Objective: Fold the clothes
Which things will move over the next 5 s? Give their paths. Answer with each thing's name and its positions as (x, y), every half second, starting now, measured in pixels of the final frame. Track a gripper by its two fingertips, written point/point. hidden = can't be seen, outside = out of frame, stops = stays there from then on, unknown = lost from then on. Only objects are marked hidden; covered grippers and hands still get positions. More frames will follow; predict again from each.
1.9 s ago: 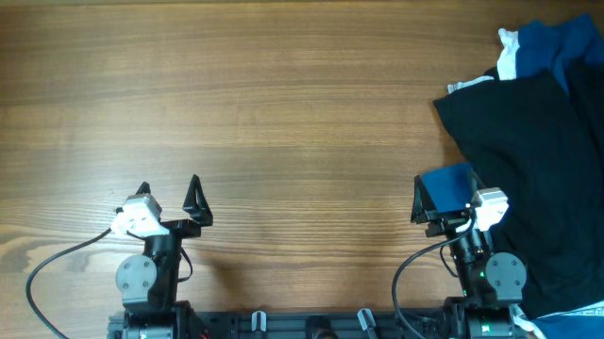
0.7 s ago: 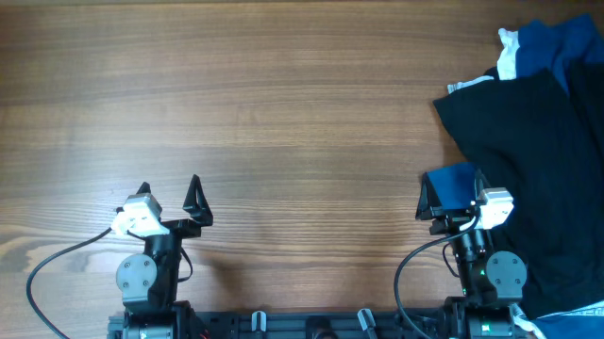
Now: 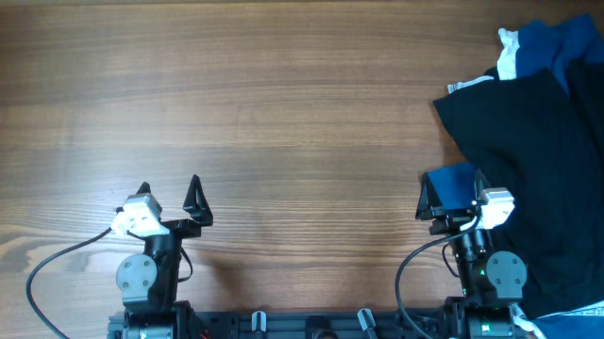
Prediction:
black shorts: (545, 184) (545, 184) (545, 184) (545, 184) (545, 184) (545, 184) (545, 184) (545, 184) (545, 184) (545, 184) (535, 178)
robot's left gripper: (148, 183)/(194, 177) (151, 182)/(195, 172) (154, 181)/(197, 163) stops
robot's right gripper: (427, 174)/(475, 171) (428, 169)/(475, 168) (426, 147)/(474, 152) (463, 170)/(496, 177) (489, 171)/(490, 171) (471, 164)/(495, 170) (466, 164)/(488, 169) (475, 168)/(476, 168) (409, 147)/(428, 147) (456, 170)/(493, 180) (484, 173)/(485, 173)

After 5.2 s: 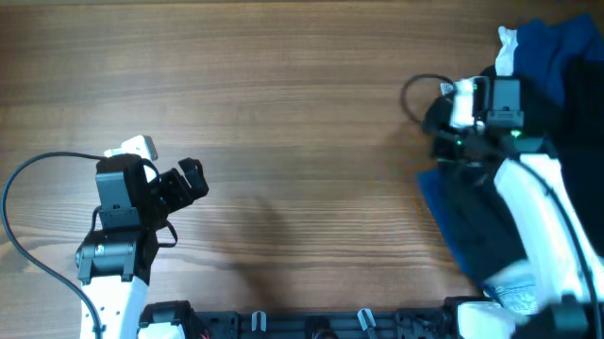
black shorts: (530, 175) (432, 163) (386, 158) (385, 158) (354, 169) (282, 192) (286, 164) (288, 116) (269, 122) stops
robot's left gripper: (154, 183)/(198, 166) (155, 183)/(199, 165) (179, 185)/(217, 167) (272, 231)/(307, 212) (262, 234)/(262, 234) (154, 227)/(154, 227) (155, 226)/(155, 226) (119, 117)/(119, 117) (125, 55)/(125, 55) (148, 103)/(181, 78) (164, 167)/(191, 143)
robot's right gripper: (439, 142)/(440, 142) (275, 128)/(277, 126) (327, 143)/(371, 136) (377, 126)/(424, 134) (376, 130)/(421, 134) (311, 105)/(339, 99) (275, 124)/(276, 124) (329, 28)/(352, 29) (354, 124)/(386, 129) (353, 160)/(387, 168) (349, 160)/(386, 171)

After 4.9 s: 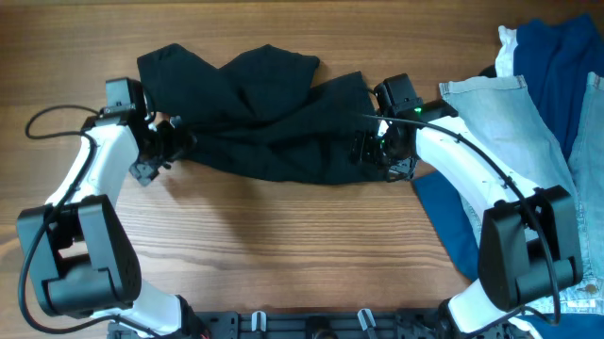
black shorts: (267, 119) (263, 127) (259, 136) (253, 140) (251, 124) (273, 86) (289, 75) (330, 24) (289, 101) (293, 146) (294, 146)
robot's left gripper: (160, 170)/(193, 143) (168, 159)/(185, 141) (179, 180)/(179, 180) (176, 204)/(176, 204) (141, 149)/(141, 149) (89, 53)/(89, 53) outside outside (187, 164)/(187, 164) (142, 195)/(179, 182) (170, 136)/(198, 120)
robot's right gripper: (349, 160)/(386, 171) (349, 160)/(386, 171) (352, 168)/(390, 180) (358, 172)/(380, 184) (396, 92)/(396, 92) (489, 29)/(490, 29) outside outside (421, 157)/(422, 157) (425, 194)/(429, 194) (397, 134)/(425, 142)

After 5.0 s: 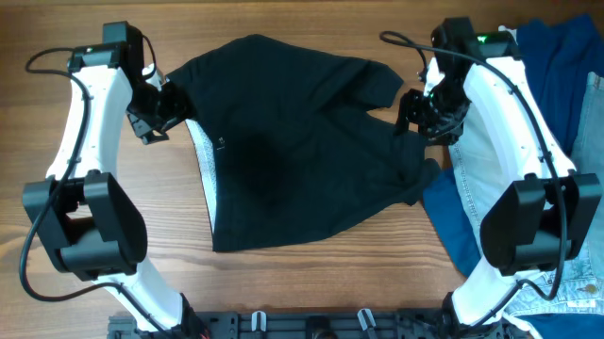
black shorts: (294, 146) (293, 147) (294, 147) (291, 149) (275, 161) (259, 174) (257, 175) (259, 175) (261, 175) (258, 175) (261, 168)
robot's left gripper: (170, 136)/(198, 120) (194, 154)/(225, 138) (212, 149)/(231, 139) (228, 148)/(229, 148) (169, 172)/(169, 172) (155, 180)/(155, 180) stops
robot's right gripper: (397, 134)/(425, 142) (397, 230)/(419, 235) (419, 167)/(443, 175) (419, 167)/(444, 175) (401, 143)/(426, 149) (318, 107)/(339, 108) (329, 92)/(330, 93) (396, 86)/(404, 85) (353, 82)/(377, 85) (321, 85)/(321, 85) (348, 68)/(359, 70)

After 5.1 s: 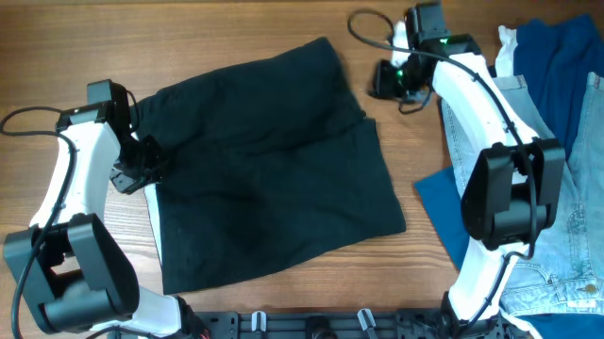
black shorts: (262, 167) (260, 168) (276, 167) (299, 164) (299, 164) (299, 162) (297, 152) (296, 143) (296, 147) stops
robot's left gripper: (156, 181)/(156, 181) (155, 182)/(156, 182) (137, 173)/(145, 167) (150, 177)/(172, 160) (197, 178)/(202, 175) (220, 190)/(224, 188) (215, 141)/(222, 137) (175, 205)/(203, 181) (177, 234)/(189, 219) (183, 233)/(184, 232) (183, 238)/(184, 238)
robot's right gripper: (378, 95)/(397, 98) (328, 74)/(350, 73) (349, 100)/(349, 100) (393, 71)/(421, 82) (383, 162)/(404, 168) (358, 177)/(372, 180) (348, 117)/(360, 119) (364, 152)/(404, 171) (370, 173)/(409, 198) (374, 216)/(408, 249) (385, 245)/(395, 258)

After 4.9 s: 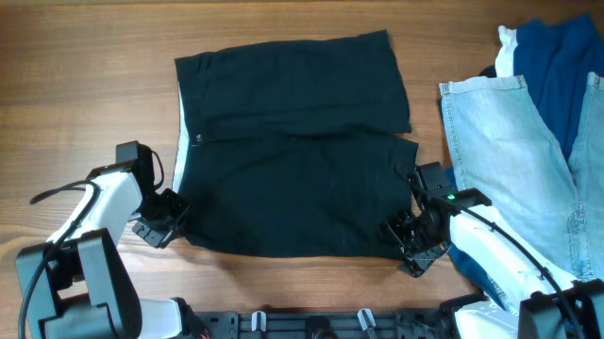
black shorts: (296, 150) (293, 153) (293, 134) (292, 126) (284, 121) (281, 118) stops
robot's left gripper: (183, 234)/(183, 233) (187, 242)/(187, 241) (177, 213)/(178, 213) (155, 131)/(155, 131) (147, 104)/(170, 82) (162, 168)/(188, 141) (159, 160)/(181, 138) (187, 154)/(197, 145) (170, 155)/(192, 136) (165, 160)/(188, 140) (164, 151)/(183, 136)
robot's right gripper: (377, 239)/(399, 268) (394, 249)/(394, 249) (432, 190)/(432, 190) (392, 78)/(392, 78) (353, 47)/(390, 57) (368, 123)/(408, 137) (374, 132)/(402, 141) (368, 145)/(393, 153) (369, 150)/(394, 158) stops

